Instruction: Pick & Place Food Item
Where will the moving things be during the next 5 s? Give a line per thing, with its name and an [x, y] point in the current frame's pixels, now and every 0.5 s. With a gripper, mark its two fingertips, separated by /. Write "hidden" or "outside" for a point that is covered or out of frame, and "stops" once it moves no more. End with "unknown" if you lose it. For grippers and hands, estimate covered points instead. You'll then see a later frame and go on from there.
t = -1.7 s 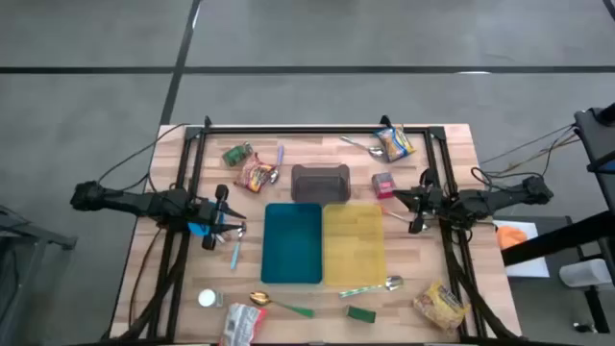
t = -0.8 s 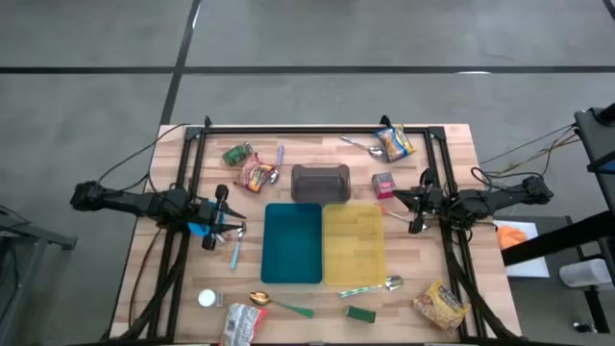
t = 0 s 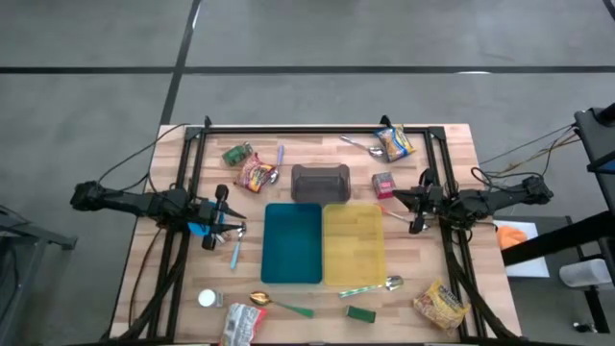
robot's right gripper: [393, 192]/[393, 192] [401, 184]/[401, 184] [419, 163]/[419, 163] [405, 162]/[405, 162] [385, 178]/[385, 178] [399, 169]/[399, 169] [383, 175]/[383, 175] [373, 167]/[373, 167] [367, 151]/[373, 142] [370, 153]/[377, 142] [375, 144]/[383, 133]

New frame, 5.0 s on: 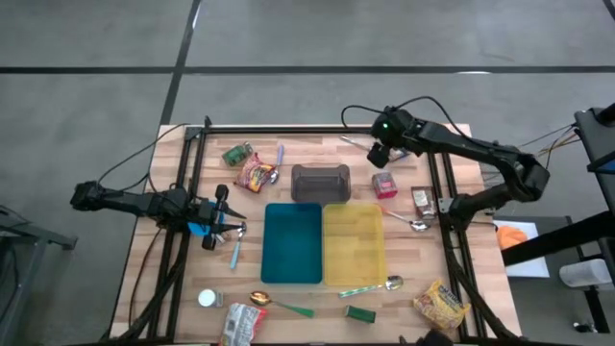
blue snack bag: [395, 143] [395, 143] [395, 143] [395, 143] [395, 144] [395, 144] [395, 144] [390, 144] [373, 146] [362, 151] [356, 160]
robot's right gripper: [375, 144]/[383, 133] [372, 142]/[380, 132] [372, 142]/[379, 132] [375, 141]/[382, 130] [375, 147]/[382, 137] [377, 145]/[381, 138] [379, 141]/[379, 141] [374, 141]/[374, 140] [363, 139]/[363, 139] [357, 137]/[357, 137] [355, 138]/[355, 138]

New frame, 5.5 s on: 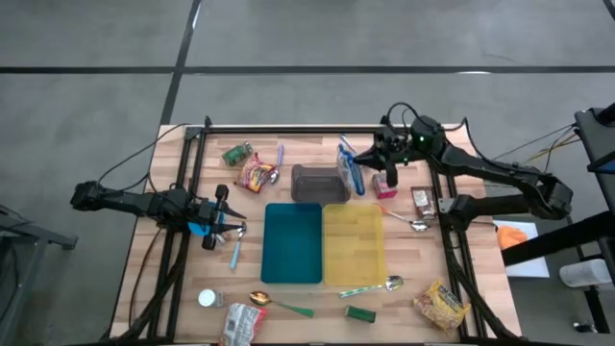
blue snack bag: [350, 169] [342, 194] [332, 214] [312, 221] [304, 225] [300, 230] [294, 237] [292, 238] stops
robot's right gripper: [353, 161]/[353, 161] [351, 189]/[351, 188] [330, 205]/[330, 205] [306, 212]/[306, 212] [301, 220]/[301, 220] [303, 221]/[303, 220] [303, 223]/[302, 217] [304, 222]/[301, 212] [319, 222]/[316, 211] [349, 229]/[350, 219] [371, 242]/[375, 233]

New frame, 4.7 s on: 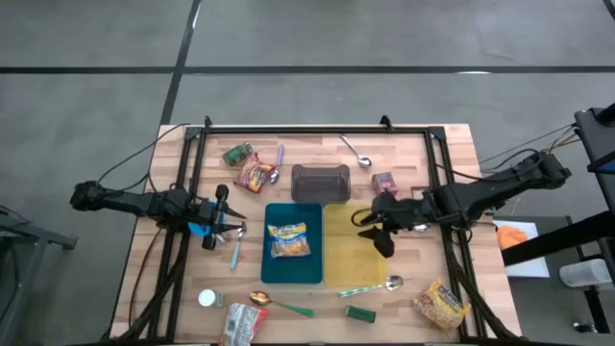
robot's right gripper: [359, 234]/[362, 224] [380, 249]/[386, 241] [409, 273]/[419, 265] [430, 280]/[443, 276] [431, 288]/[443, 284] [432, 288]/[444, 284] [437, 284]/[450, 281] [434, 289]/[447, 285] [434, 292]/[443, 289] [438, 291]/[438, 291] [437, 286]/[437, 286]

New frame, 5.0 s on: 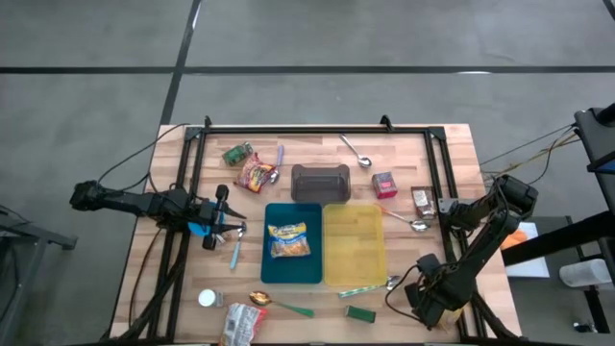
yellow snack bag: [440, 304] hidden hidden [421, 254] [410, 241] [395, 232] [379, 223] [367, 210] [342, 210] [315, 223] [305, 230]
robot's right gripper: [437, 286]/[437, 286] [436, 273]/[436, 273] [431, 249]/[431, 249] [421, 241]/[421, 241] [406, 234]/[406, 234] [389, 226]/[389, 226] [379, 220]/[379, 220] [371, 200]/[371, 200] [350, 193]/[350, 193] [318, 207]/[318, 207] [301, 225]/[301, 225]

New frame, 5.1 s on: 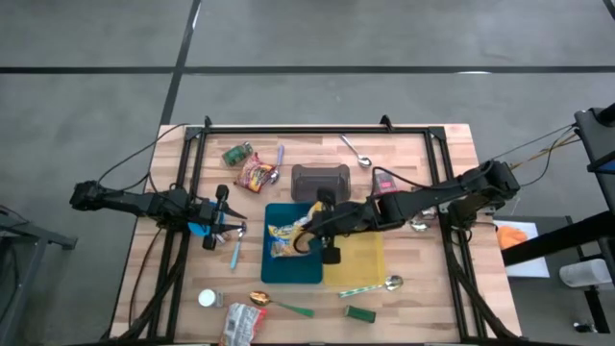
yellow snack bag: [306, 230] [305, 243] stops
robot's right gripper: [302, 229]/[302, 229] [301, 244]/[300, 244] [301, 241]/[301, 241] [302, 245]/[300, 238] [295, 240]/[291, 224] [291, 231]/[288, 213] [289, 217]/[288, 198] [316, 200]/[318, 186] [360, 187]/[363, 174] [384, 187]/[387, 175] [394, 176]/[399, 165]

